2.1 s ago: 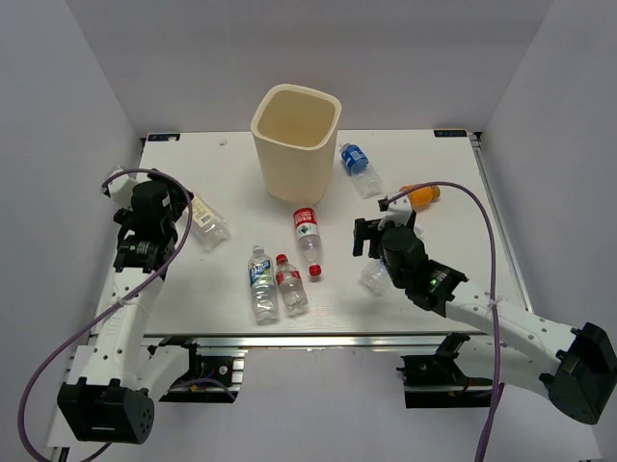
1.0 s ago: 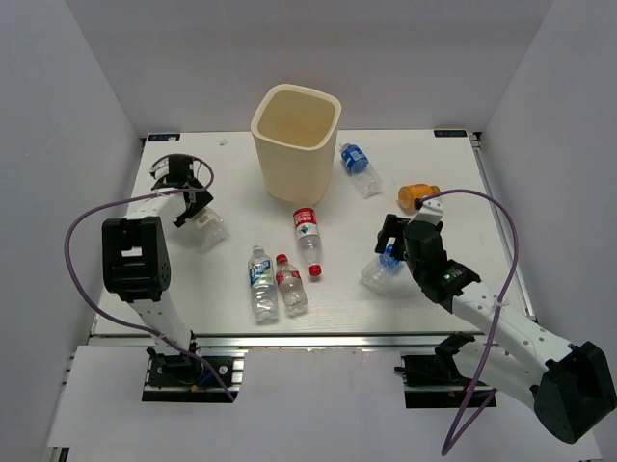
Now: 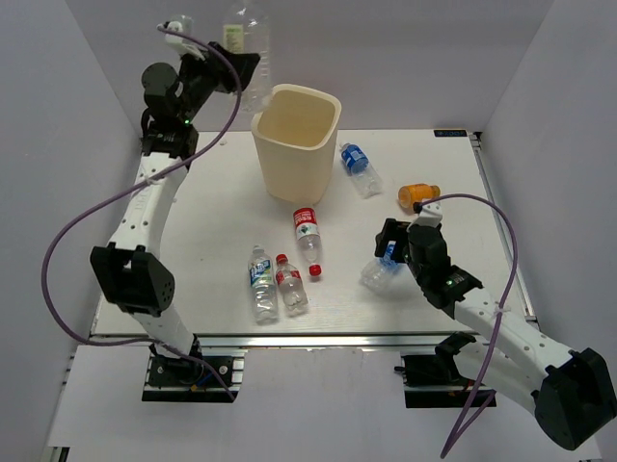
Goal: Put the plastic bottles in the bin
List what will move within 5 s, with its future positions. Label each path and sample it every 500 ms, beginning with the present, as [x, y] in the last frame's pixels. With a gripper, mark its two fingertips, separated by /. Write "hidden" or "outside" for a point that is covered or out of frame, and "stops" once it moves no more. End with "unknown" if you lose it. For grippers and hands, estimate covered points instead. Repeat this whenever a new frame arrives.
clear bottle with pale yellow label: [248, 54] [295, 83] [304, 149] hidden hidden hidden hidden hidden hidden hidden hidden
clear bottle with blue label: [387, 263] [387, 263] [387, 263] [388, 263] [391, 262] [355, 156] [318, 124] [287, 106] [293, 130] stops
robot's left gripper: [238, 53]/[259, 55] [291, 84]/[311, 89] [288, 81]/[314, 88] [222, 144]/[254, 141] [200, 201]/[228, 188] [196, 203]/[224, 188] [195, 208]/[222, 193] [195, 209]/[223, 193] [196, 209]/[223, 194] [213, 214]/[241, 201] [251, 263]/[277, 254]
robot's right gripper: [378, 236]/[407, 238] [380, 238]/[410, 240] [389, 242]/[419, 248] [394, 236]/[421, 248] [391, 242]/[405, 248] [342, 155]/[358, 151] [284, 76]/[302, 68] [270, 100]/[296, 89] [274, 109]/[303, 96] [313, 122]/[346, 110] [346, 181]/[377, 177]

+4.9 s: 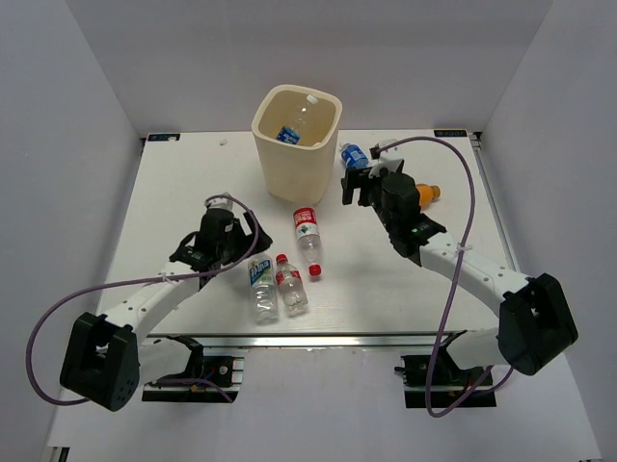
clear bottle with blue label: [294, 127] [294, 127] [294, 127] [294, 127] [295, 131] [298, 141] [300, 146] stops
clear bottle with green and blue label: [262, 285] [262, 289] [260, 254] [264, 124] [297, 89] [293, 119] [289, 133] stops
large bottle with red label and cap: [308, 239] [308, 239] [308, 239] [308, 239] [308, 239] [308, 239] [308, 239] [308, 239] [308, 239] [308, 238] [337, 204]
robot's left gripper: [244, 250]/[270, 240] [248, 281]/[276, 272] [246, 271]/[265, 266] [252, 126]/[276, 125] [287, 81]/[309, 85] [278, 109]/[297, 113] [276, 111]/[304, 117] [276, 65]/[309, 70] [225, 137]/[259, 131] [202, 219]/[231, 204] [202, 219]/[231, 204]
robot's right gripper: [342, 179]/[372, 173] [359, 186]/[388, 185] [365, 186]/[394, 186] [373, 184]/[403, 185] [378, 187]/[408, 188] [378, 187]/[407, 187] [376, 188]/[406, 188] [366, 194]/[393, 190] [319, 218]/[344, 209] [295, 237]/[319, 230] [325, 217]/[339, 215]

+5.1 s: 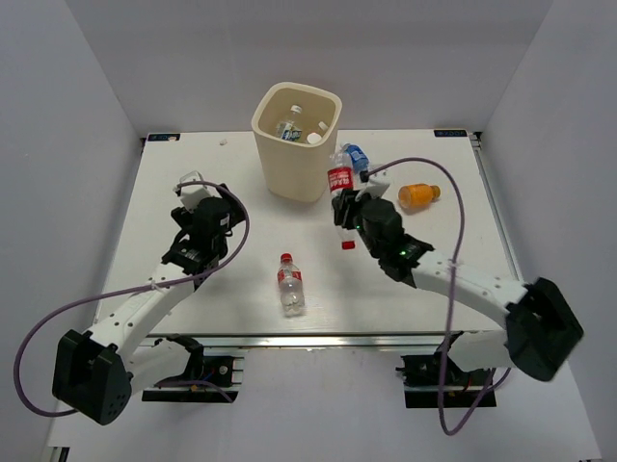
clear bottle with green and blue label: [287, 136] [287, 136] [290, 137] [296, 140] [298, 140] [299, 140] [299, 141] [299, 141] [299, 141] [299, 141] hidden
large bottle with red label and cap: [342, 198] [316, 106] [283, 76] [292, 103] [290, 115] [295, 123] [287, 130] stops
small bottle with red label and cap: [290, 286] [290, 286] [290, 286] [290, 286] [290, 286] [290, 286] [290, 286] [291, 285] [295, 255] [307, 173] hidden
robot's left gripper: [203, 217]/[232, 202] [206, 215]/[235, 200] [204, 216]/[233, 202] [207, 217]/[236, 204] [208, 217]/[237, 204] [215, 218]/[243, 206] [248, 235]/[275, 227] [276, 279]/[304, 275] [284, 274]/[303, 272] [304, 113]/[330, 115] [305, 106]/[328, 107]
robot's right gripper: [333, 200]/[348, 198] [304, 85]/[320, 78] [275, 94]/[287, 85] [284, 115]/[304, 100] [278, 108]/[293, 96] [297, 104]/[324, 91] [350, 99]/[382, 94] [368, 132]/[399, 131] [384, 143]/[414, 145] [385, 151]/[415, 152] [378, 161]/[406, 158]

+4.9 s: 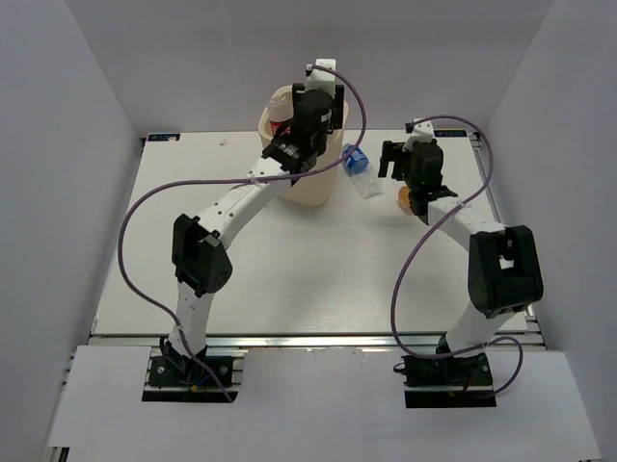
small bottle with red label and cap: hidden [308, 108] [316, 126] [319, 131] [319, 131] [319, 131] [317, 133] [317, 136] stops
clear bottle with blue label: [361, 169] [361, 169] [360, 169] [360, 168] [361, 165] [385, 60] [306, 82] [312, 103] [312, 110] stops
robot's left gripper: [309, 102]/[333, 103] [292, 100]/[325, 100] [293, 100]/[328, 103] [249, 122]/[287, 120] [193, 177]/[229, 163] [184, 190]/[215, 175] [184, 190]/[214, 174] [184, 189]/[214, 174] [185, 189]/[215, 174] [191, 191]/[221, 177] [195, 192]/[225, 179]
robot's right gripper: [382, 158]/[411, 156] [371, 160]/[397, 154] [352, 159]/[376, 152] [349, 167]/[370, 162] [357, 166]/[369, 164] [377, 62]/[393, 61] [295, 84]/[308, 78] [303, 108]/[316, 101] [301, 115]/[321, 100] [306, 114]/[329, 98] [309, 113]/[326, 99]

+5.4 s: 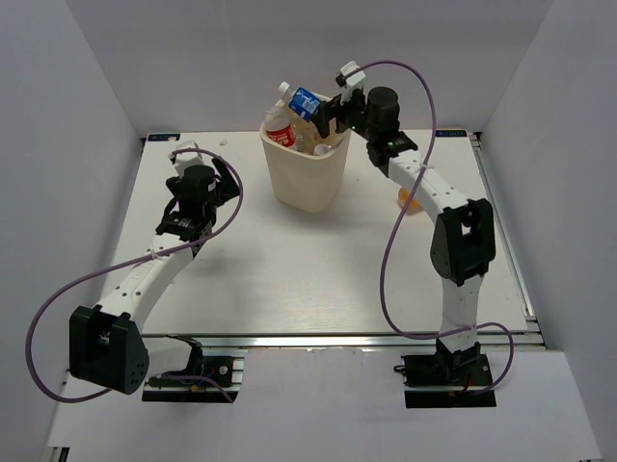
small orange bottle: [418, 195] [418, 195] [418, 195] [423, 199] [424, 188] [348, 114] [303, 107] [312, 131] [310, 132] [306, 130] [305, 129]
robot's left gripper: [199, 192]/[229, 179] [204, 193]/[233, 180] [207, 199]/[235, 185] [212, 198]/[240, 185] [204, 199]/[232, 184] [201, 203]/[228, 187] [193, 202]/[220, 185] [193, 206]/[221, 188] stops
robot's right gripper: [311, 115]/[334, 98] [413, 104]/[444, 114] [424, 179]/[448, 195] [415, 192]/[437, 208] [412, 189]/[430, 199] [317, 125]/[336, 111] [298, 125]/[313, 110] [299, 137]/[319, 117] [305, 133]/[322, 115] [304, 128]/[311, 118] [308, 127]/[313, 120]

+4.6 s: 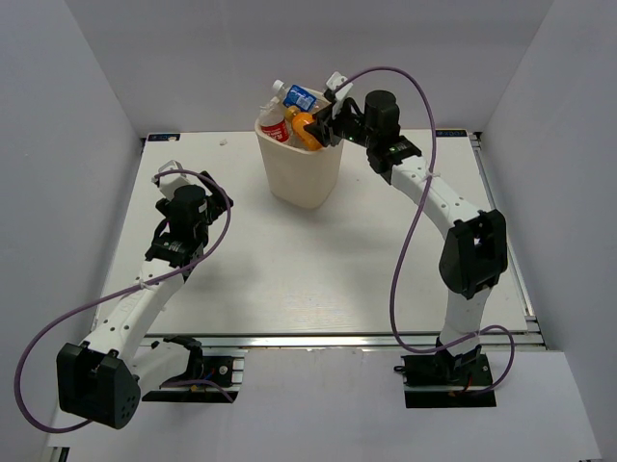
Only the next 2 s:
robot's left gripper: [193, 207]/[221, 190] [195, 207]/[222, 190] [194, 207]/[221, 190] [192, 199]/[220, 181] [176, 177]/[205, 159]
robot's right gripper: [304, 128]/[311, 118] [308, 128]/[313, 122] [311, 131]/[315, 126] [310, 122]/[317, 115] [326, 119]/[351, 104]

